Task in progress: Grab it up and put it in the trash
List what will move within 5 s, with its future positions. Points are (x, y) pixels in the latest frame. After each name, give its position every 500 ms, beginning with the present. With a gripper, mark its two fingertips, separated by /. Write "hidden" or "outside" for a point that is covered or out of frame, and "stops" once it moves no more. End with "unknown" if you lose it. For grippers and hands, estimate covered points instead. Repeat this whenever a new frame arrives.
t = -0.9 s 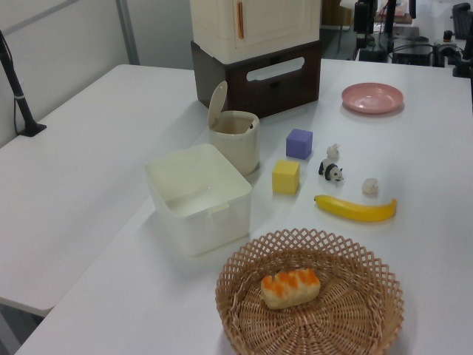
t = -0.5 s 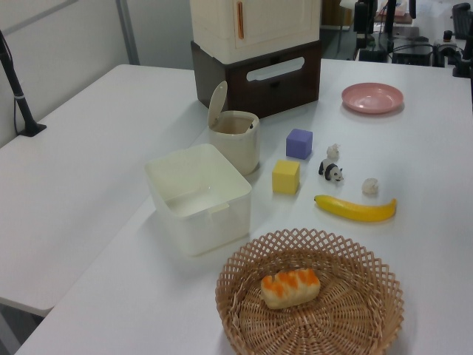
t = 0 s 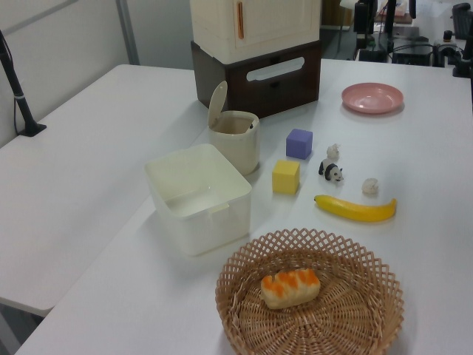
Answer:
white crumpled paper ball: (333, 152) (333, 152) (333, 152) (333, 152) (333, 152) (333, 152) (333, 152) (333, 152) (333, 152) (332, 153) (311, 127)
gripper: (368, 34)/(361, 48) (368, 35)/(361, 49) (368, 36)/(361, 49) (367, 36)/(361, 50) (365, 47)/(359, 61) (357, 65)/(350, 79) (347, 89)/(340, 103) (338, 124)/(331, 139) (332, 143)/(327, 154) (331, 152)/(329, 157) (314, 125)/(313, 128)

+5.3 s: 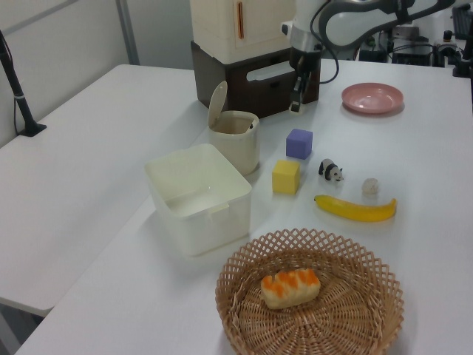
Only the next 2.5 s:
white crumpled paper ball: (297, 109) (265, 101) hidden hidden hidden hidden
gripper: (295, 107)/(294, 110) (255, 100)/(253, 102) (243, 89)/(236, 101) (246, 89)/(239, 102) (290, 78)/(283, 92) (346, 60)/(340, 75)

